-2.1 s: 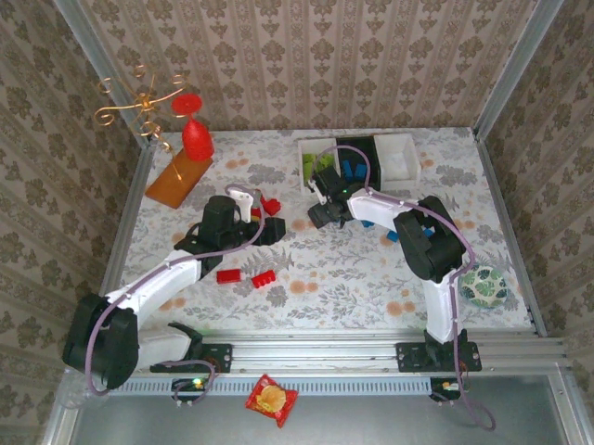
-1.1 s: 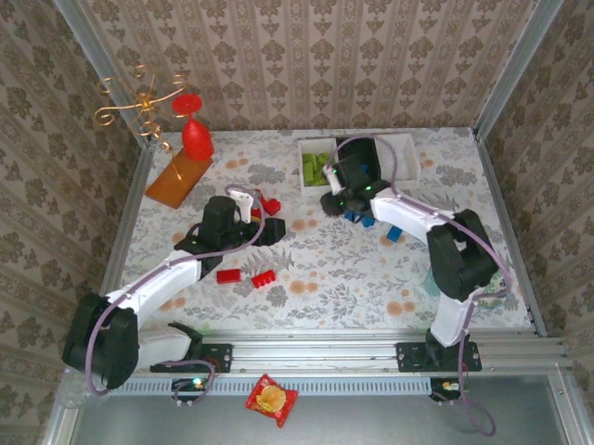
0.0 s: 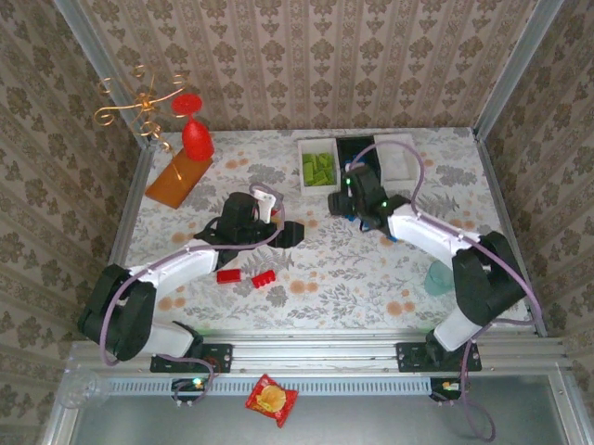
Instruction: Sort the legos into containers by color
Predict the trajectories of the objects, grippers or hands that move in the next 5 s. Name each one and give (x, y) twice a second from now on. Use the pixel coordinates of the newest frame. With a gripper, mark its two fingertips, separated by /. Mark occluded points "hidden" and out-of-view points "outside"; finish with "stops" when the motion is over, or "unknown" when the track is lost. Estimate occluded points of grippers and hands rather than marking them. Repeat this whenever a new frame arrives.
long blue lego brick: (360, 219) hidden hidden (350, 167) (349, 165) (348, 161) stops
robot's left gripper: (282, 223)/(304, 229) (284, 216)/(305, 223) (281, 215)/(303, 222) (280, 216)/(302, 223) (279, 216)/(301, 223) (279, 215)/(301, 222) (290, 218)/(310, 227) (297, 219)/(318, 228) (292, 217)/(314, 226) (285, 217)/(308, 225) (285, 216)/(308, 225)
robot's right gripper: (337, 199)/(360, 196) (340, 222)/(360, 222) (343, 209)/(357, 210) (346, 201)/(356, 201) (354, 146)/(364, 147) (350, 142)/(365, 145) (368, 199)/(390, 202) (364, 212)/(380, 213) (360, 196)/(370, 197) (350, 152)/(360, 154) (361, 180)/(383, 183)

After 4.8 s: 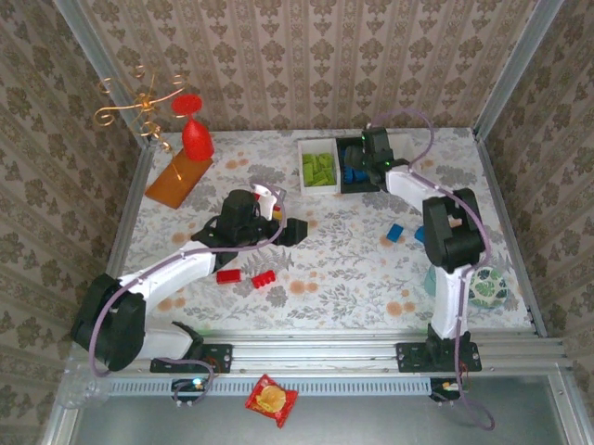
blue lego brick: (394, 233) hidden hidden hidden hidden (358, 172) (358, 172) (358, 172) hidden hidden hidden
robot's right gripper: (352, 155)/(370, 157) (384, 223)/(408, 228) (388, 231)/(407, 237) (383, 225)/(393, 228) (356, 171)/(365, 173) (357, 155)/(374, 160) (400, 204)/(423, 213) (416, 226)/(439, 238) (411, 224)/(430, 234) (408, 223)/(420, 230) (358, 167)/(370, 171)

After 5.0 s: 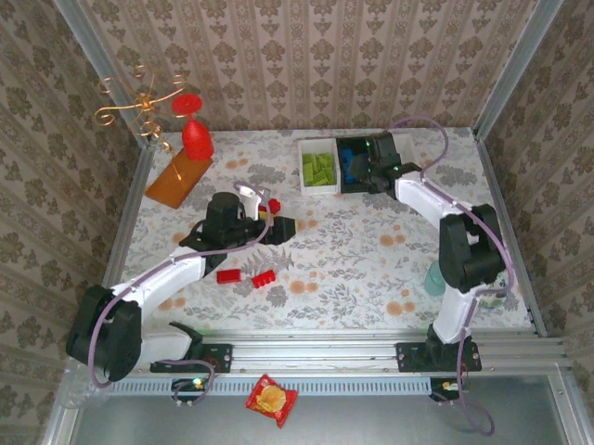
robot's left gripper: (274, 216)/(296, 222) (268, 215)/(291, 220) (237, 219)/(263, 218) (217, 242)/(244, 234) (217, 238)/(244, 230) (219, 237)/(245, 230) (222, 237)/(248, 230) (253, 227)/(277, 225) (267, 228)/(291, 229) (254, 226)/(280, 225) (214, 242)/(240, 233)
robot's right gripper: (358, 168)/(370, 172) (350, 144)/(368, 151) (315, 195)/(338, 193) (276, 229)/(295, 220) (270, 210)/(288, 204) (266, 205)/(281, 201) (281, 214)/(292, 211) (372, 161)/(383, 165) (389, 140)/(400, 147) (382, 156)/(402, 164) (286, 247)/(309, 236)

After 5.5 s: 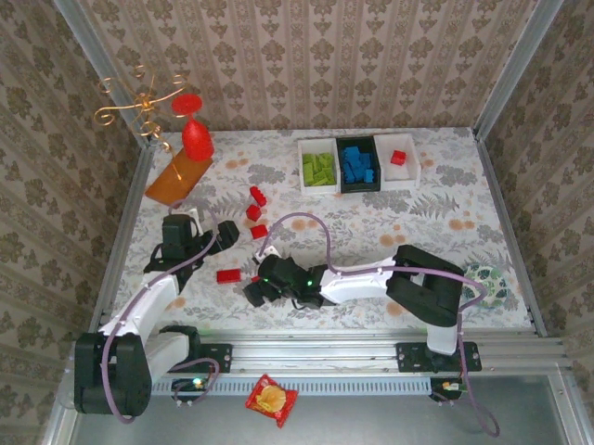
long red lego brick: (264, 278) hidden hidden hidden hidden hidden hidden (399, 172) stops
long red lego brick: (228, 275) (228, 275) (228, 275) (228, 275) (228, 275) (228, 275) hidden hidden hidden hidden (373, 172)
robot's left gripper: (208, 239)/(233, 228) (209, 236)/(234, 225) (213, 235)/(238, 225) (242, 231)/(268, 227) (252, 229)/(278, 228) (239, 233)/(268, 232) (210, 264)/(242, 258) (216, 278)/(242, 275) (232, 267)/(252, 267) (303, 192)/(322, 196) (355, 172)/(371, 182)
robot's right gripper: (252, 287)/(279, 268) (254, 282)/(280, 268) (272, 270)/(290, 262) (365, 178)/(385, 184) (391, 150)/(407, 159) (386, 154)/(410, 166) (346, 182)/(376, 186) (348, 185)/(377, 190) (352, 187)/(381, 192) (384, 188)/(414, 198) (404, 205)/(433, 218)

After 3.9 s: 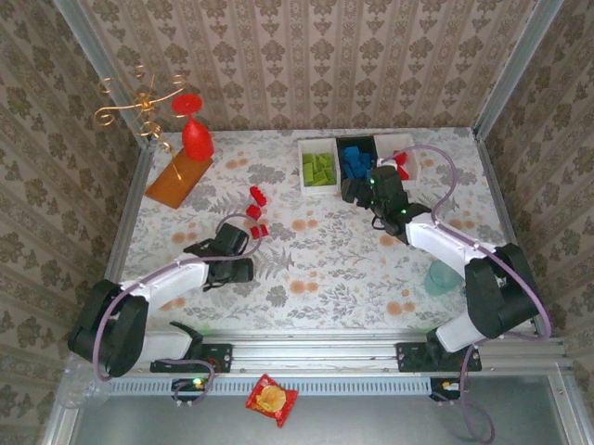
long red lego brick: hidden hidden hidden (379, 172) (393, 170) stops
small red lego brick: (259, 231) hidden hidden hidden hidden hidden (259, 231) (259, 231) hidden hidden (327, 197)
robot's left gripper: (226, 272)/(246, 271) (285, 205)/(305, 208) (348, 173)/(365, 182) (373, 162)/(387, 174) (386, 158)/(399, 172) (385, 152)/(404, 171) (346, 159)/(368, 177) (235, 180)/(263, 179) (204, 209)/(231, 201) (196, 207)/(224, 198) (204, 208)/(232, 200)
robot's right gripper: (351, 185)/(380, 190) (376, 190)/(406, 199) (400, 204)/(429, 217) (407, 206)/(437, 220) (410, 208)/(440, 222) (411, 207)/(441, 222) (400, 208)/(430, 219) (300, 237)/(329, 228) (253, 239)/(277, 227) (253, 237)/(268, 229) (286, 233)/(298, 228)

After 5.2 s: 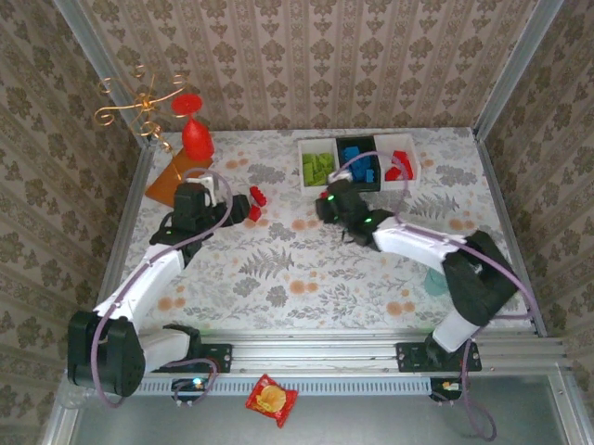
small red lego brick: (327, 197) (355, 181) (382, 165) (388, 162) (388, 162) (388, 162) (388, 162) hidden (388, 162) hidden (388, 162)
square red lego brick: (253, 212) hidden hidden (253, 212) hidden hidden (258, 212) (337, 169) hidden hidden (388, 155)
robot's left gripper: (217, 206)/(244, 201) (236, 203)/(263, 202) (236, 203)/(264, 203) (210, 216)/(238, 208) (198, 220)/(225, 210) (196, 222)/(223, 211) (197, 222)/(223, 211) (220, 212)/(245, 206) (240, 209)/(265, 207) (238, 209)/(263, 207) (210, 211)/(237, 204)
robot's right gripper: (321, 203)/(335, 201) (392, 162)/(403, 167) (386, 148)/(406, 157) (291, 193)/(315, 189) (252, 215)/(271, 207) (249, 218)/(264, 211) (251, 219)/(259, 215) (321, 177)/(330, 176) (390, 151)/(399, 155) (383, 143)/(401, 150) (285, 185)/(306, 181)

